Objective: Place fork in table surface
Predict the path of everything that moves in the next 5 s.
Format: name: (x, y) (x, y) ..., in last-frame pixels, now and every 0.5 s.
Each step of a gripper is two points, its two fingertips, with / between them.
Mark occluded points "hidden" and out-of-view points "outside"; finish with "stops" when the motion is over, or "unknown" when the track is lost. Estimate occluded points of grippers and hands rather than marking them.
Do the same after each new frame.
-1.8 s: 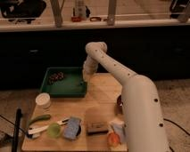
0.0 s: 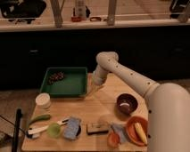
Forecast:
metal fork: (91, 93) (92, 96) (93, 99) (94, 102) (95, 105) (97, 108) (98, 111) stops
robot's right gripper: (93, 93)/(92, 92) (94, 98)/(94, 97) (96, 102)/(95, 101) (97, 104)/(96, 104) (99, 106)/(97, 104) (103, 110)/(96, 102) (105, 112)/(95, 101) (106, 113)/(94, 99) stops

